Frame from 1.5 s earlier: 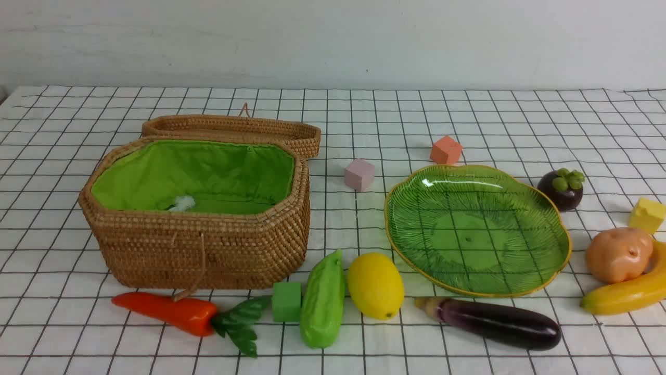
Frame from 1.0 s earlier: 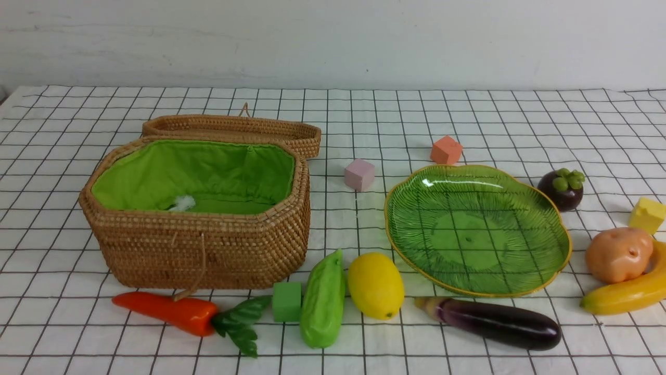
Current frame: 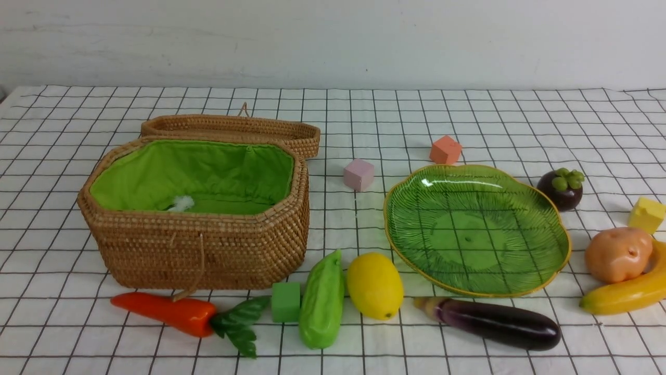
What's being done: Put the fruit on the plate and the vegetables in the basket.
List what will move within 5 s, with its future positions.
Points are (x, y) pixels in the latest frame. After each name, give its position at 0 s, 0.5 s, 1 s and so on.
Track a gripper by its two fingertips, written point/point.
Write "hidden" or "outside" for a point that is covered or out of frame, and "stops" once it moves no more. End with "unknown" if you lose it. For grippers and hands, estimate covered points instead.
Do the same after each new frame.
orange carrot with green leaves: (191, 317) (191, 317) (191, 317) (191, 317) (191, 317) (191, 317) (191, 317) (190, 319) (186, 324) (174, 333) (170, 329)
robot's left gripper: outside outside (42, 343)/(42, 343) outside outside (156, 341)/(156, 347) (174, 296)/(168, 343) (217, 290)/(205, 334) (212, 306)/(199, 347) (184, 326)/(169, 361) (186, 346)/outside

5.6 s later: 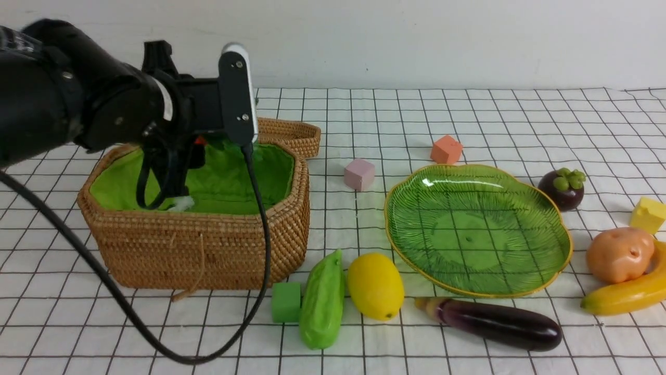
orange carrot with green leaves: (193, 144) (210, 179) (221, 206) hidden hidden (223, 213) (223, 213) (223, 213) (223, 213) hidden (223, 213)
green gourd: (323, 301) (323, 301) (323, 301) (323, 301) (323, 300) (323, 299) (327, 305) (332, 314) (337, 323) (307, 263) (216, 181)
yellow lemon: (376, 285) (376, 285) (376, 285) (376, 285) (376, 285) (376, 285) (381, 288) (391, 293) (400, 298) (386, 295) (388, 293)
robot's left gripper: (194, 112)/(198, 149) (196, 119)/(206, 167) (212, 163)/(238, 198) (356, 345)/(360, 346) (317, 289)/(356, 312) (313, 293)/(348, 319) (318, 311)/(355, 338) (324, 300)/(371, 334) (323, 316)/(358, 339) (292, 287)/(334, 316) (182, 160)/(187, 200)

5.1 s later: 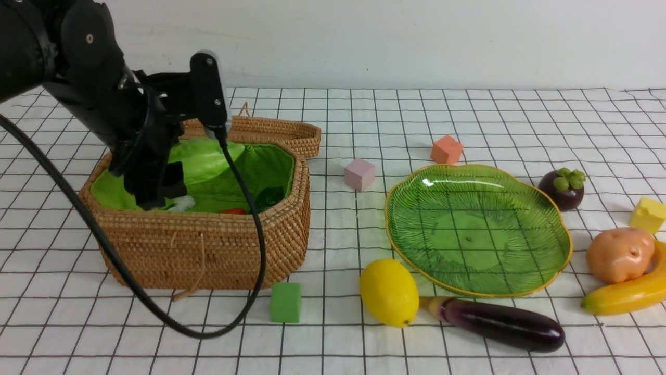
green gourd: (196, 165) (205, 196) hidden hidden hidden (203, 203) (203, 203) (203, 203) hidden hidden hidden
yellow lemon: (389, 293) (385, 295) (385, 295) (385, 295) (383, 297) (380, 301) (375, 307) (378, 304) (385, 299) stops
robot's left gripper: (176, 153)/(181, 192) (178, 118)/(189, 171) (287, 190)/(301, 193) (369, 308)/(394, 317) (362, 269)/(418, 285) (360, 282)/(409, 300) (340, 288)/(382, 318) (346, 263)/(372, 304) (347, 279)/(373, 318) (349, 265)/(407, 282) (353, 288)/(409, 292)

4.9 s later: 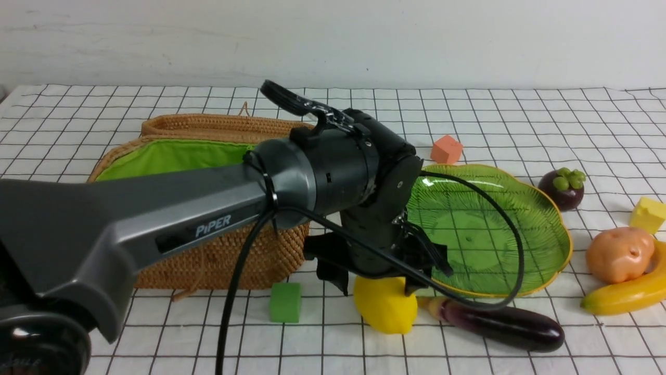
yellow lemon: (385, 301) (387, 306) (387, 315) (378, 289) (411, 265) (473, 246) (478, 234) (480, 235) (478, 233) (481, 237) (483, 237)
robot's left gripper: (349, 283)/(405, 288) (358, 286)/(414, 289) (360, 303)/(414, 306) (337, 310)/(387, 321) (442, 183)/(494, 192) (459, 214)/(512, 227) (431, 157)/(448, 162) (231, 186)/(231, 186) outside outside outside
robot's right gripper: outside outside outside outside outside outside outside (598, 321)/(618, 312) (538, 341)/(552, 324) (519, 341)/(544, 308) (509, 360)/(528, 326)

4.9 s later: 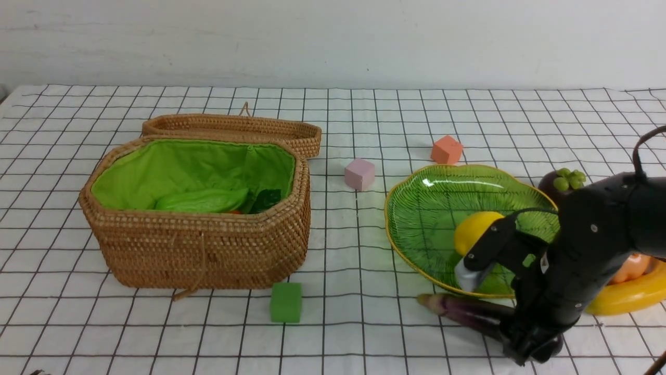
purple eggplant: (494, 324) (493, 327) (336, 228) (198, 90) hidden hidden hidden hidden hidden hidden hidden
yellow banana: (637, 285) (637, 285) (637, 285) (637, 285) (637, 285) (637, 285) (637, 286) (644, 292) (653, 292) (659, 281) (657, 240)
robot's left gripper: outside outside (25, 343)/(25, 343) outside outside (41, 358)/(42, 358) (46, 372)/(47, 373) (44, 367)/(45, 369) (36, 329)/(37, 331) (40, 342)/(41, 344) (43, 354)/(44, 357)
robot's right gripper: (509, 355)/(529, 320) (510, 366)/(525, 337) (349, 275)/(371, 240) (216, 165)/(239, 135) (323, 133)/(353, 101) outside outside (640, 278)/outside (643, 283)/outside outside outside

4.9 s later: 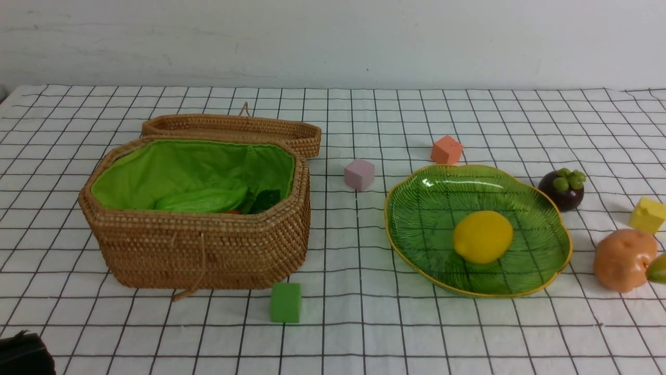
yellow banana: (664, 267) (629, 132) (539, 206) (510, 232) (502, 236) stops
orange-brown potato: (625, 259) (621, 258) (624, 259) (624, 259) (625, 261) (627, 266) (630, 235) (424, 158) (278, 137) (264, 162) (250, 188)
robot's left gripper: (43, 354)/(44, 357) (44, 366)/(47, 371) (45, 371)/outside (45, 372)/outside (45, 372)/outside (45, 373)/outside (45, 374)/outside outside/(3, 314) outside outside (26, 354)/(31, 360)
robot's right gripper: outside (616, 108)/(645, 120) (532, 186)/(559, 191) (512, 192)/(556, 201) (618, 221)/outside (595, 248)/(645, 274) (590, 259)/(637, 279) (368, 91)/(412, 98) (192, 116)/(242, 110) (333, 90)/(362, 77) (618, 118)/(628, 118)

